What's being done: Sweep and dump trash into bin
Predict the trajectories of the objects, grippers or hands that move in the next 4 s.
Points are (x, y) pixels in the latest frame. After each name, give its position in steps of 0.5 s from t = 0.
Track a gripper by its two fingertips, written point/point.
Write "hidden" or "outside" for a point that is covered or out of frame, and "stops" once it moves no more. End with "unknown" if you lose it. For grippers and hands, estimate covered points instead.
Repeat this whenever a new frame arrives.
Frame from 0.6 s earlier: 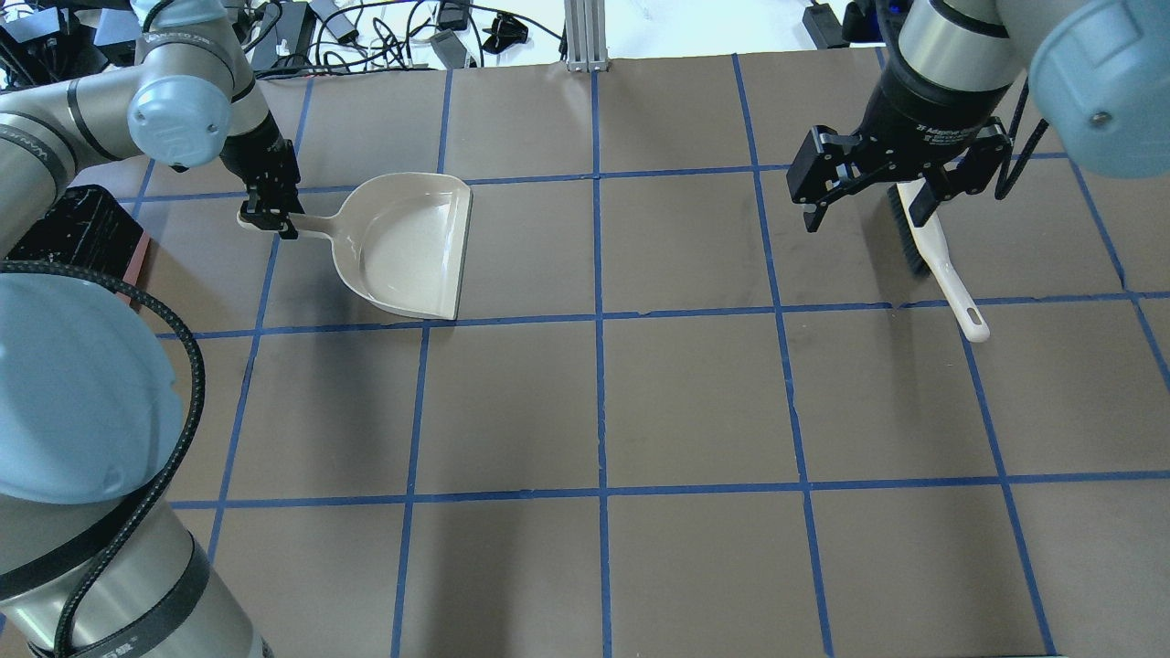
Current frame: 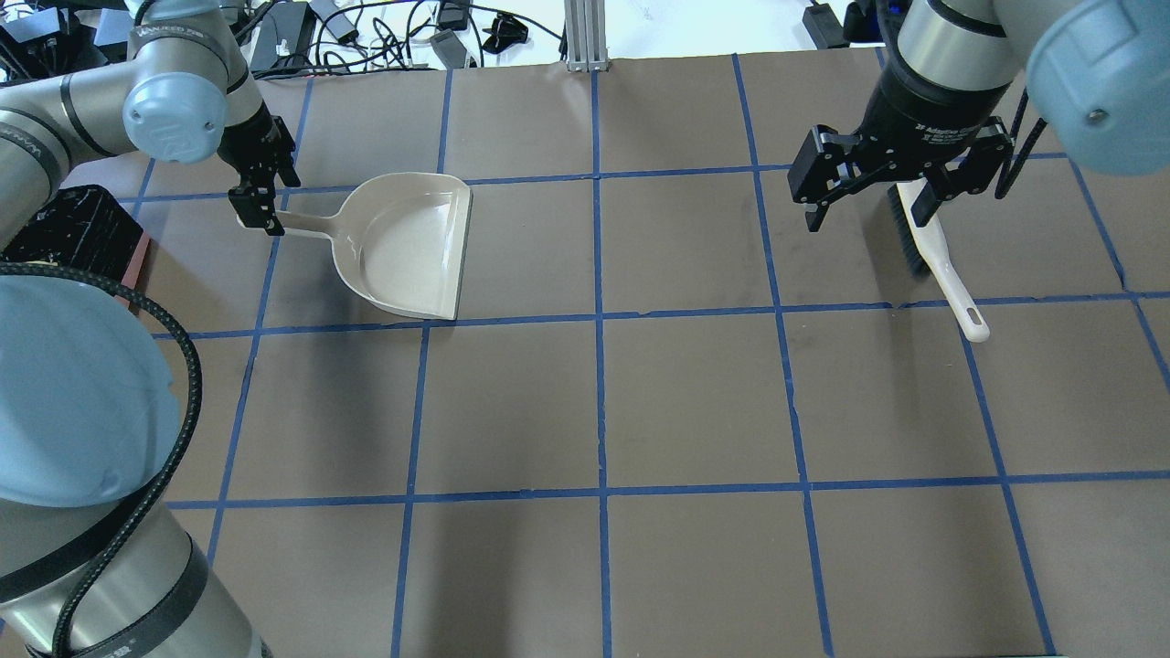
robot's left gripper: (279, 233)/(292, 190) (253, 187)/(269, 133) (220, 149)/(255, 94) (190, 117)/(250, 74) (197, 102)/(274, 78) (232, 119)/(318, 110) (246, 139)/(334, 134) (257, 152)/(347, 153) (263, 169)/(352, 170)

